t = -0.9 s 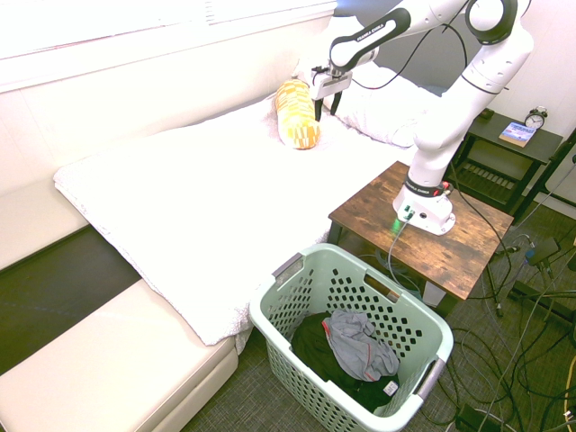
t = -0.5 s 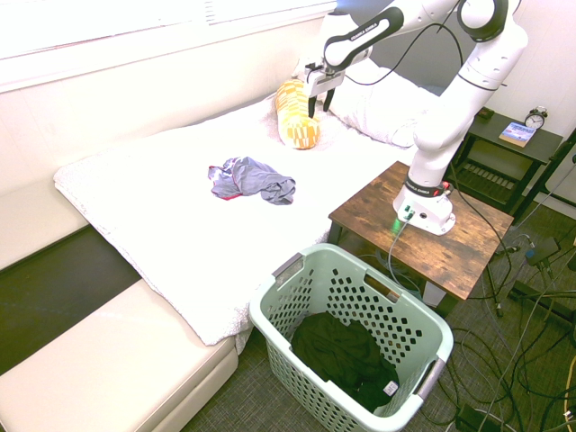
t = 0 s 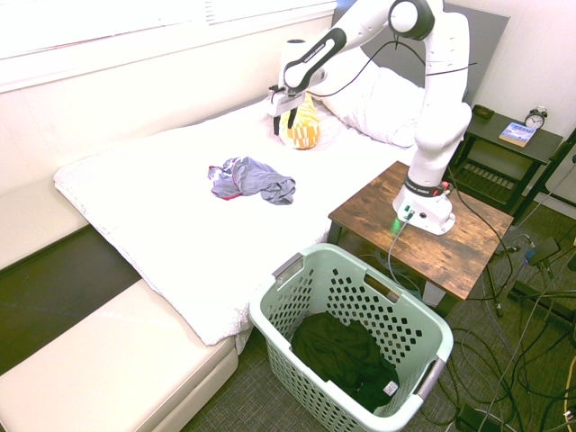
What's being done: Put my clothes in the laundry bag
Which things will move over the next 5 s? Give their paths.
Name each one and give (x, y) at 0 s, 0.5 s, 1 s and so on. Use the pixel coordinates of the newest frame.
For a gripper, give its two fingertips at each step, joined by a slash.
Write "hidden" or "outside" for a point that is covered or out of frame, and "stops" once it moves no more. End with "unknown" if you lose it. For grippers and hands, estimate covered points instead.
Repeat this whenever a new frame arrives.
gray shirt with red trim: (251, 180) (251, 180) (251, 180) (250, 181) (250, 181) (250, 181) (250, 181) (236, 162) (232, 154) (247, 162) (261, 171)
robot gripper: (276, 135)/(290, 129) (265, 161)/(277, 154) (266, 183)/(277, 175) (256, 189)/(267, 180) (256, 187)/(265, 178) (259, 184)/(265, 177) (261, 182)/(264, 178) (238, 142)/(242, 139) (232, 119)/(235, 115) (249, 118)/(251, 113) (267, 118)/(267, 112)

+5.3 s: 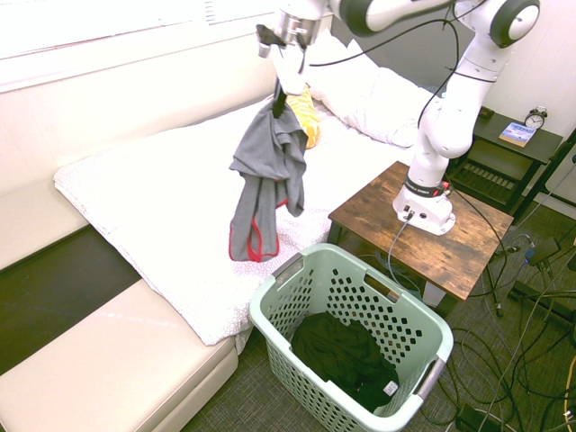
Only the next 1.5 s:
gray shirt with red trim: (268, 175) (343, 220) (357, 242) (322, 326)
robot gripper: (276, 118)/(275, 111) (358, 168)/(356, 160) (375, 181)/(373, 174) (363, 175)/(359, 163)

